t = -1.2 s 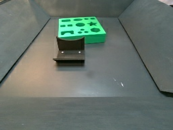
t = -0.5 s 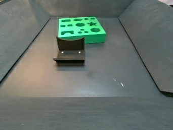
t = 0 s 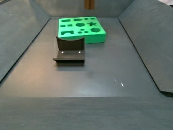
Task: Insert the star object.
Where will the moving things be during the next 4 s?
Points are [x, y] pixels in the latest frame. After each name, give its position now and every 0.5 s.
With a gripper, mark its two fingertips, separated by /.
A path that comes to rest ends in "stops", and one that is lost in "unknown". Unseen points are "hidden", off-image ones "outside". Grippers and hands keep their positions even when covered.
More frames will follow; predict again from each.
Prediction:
brown star peg: [89, 4] [90, 9] [92, 14] [90, 13] [90, 13] [89, 13] [93, 14] [91, 17] [88, 21]
green shape-sorting board: [81, 30] [81, 30] [81, 30] [81, 29] [81, 29] [81, 29] [82, 29] [80, 29] [77, 30]
robot gripper: outside [87, 7]/[96, 7] [89, 14]/[98, 13] [87, 12]/[95, 12] [86, 12]/[95, 12] [86, 12]/[94, 12] [89, 13]/[98, 12] [88, 16]/[96, 16] [84, 22]/[93, 21]

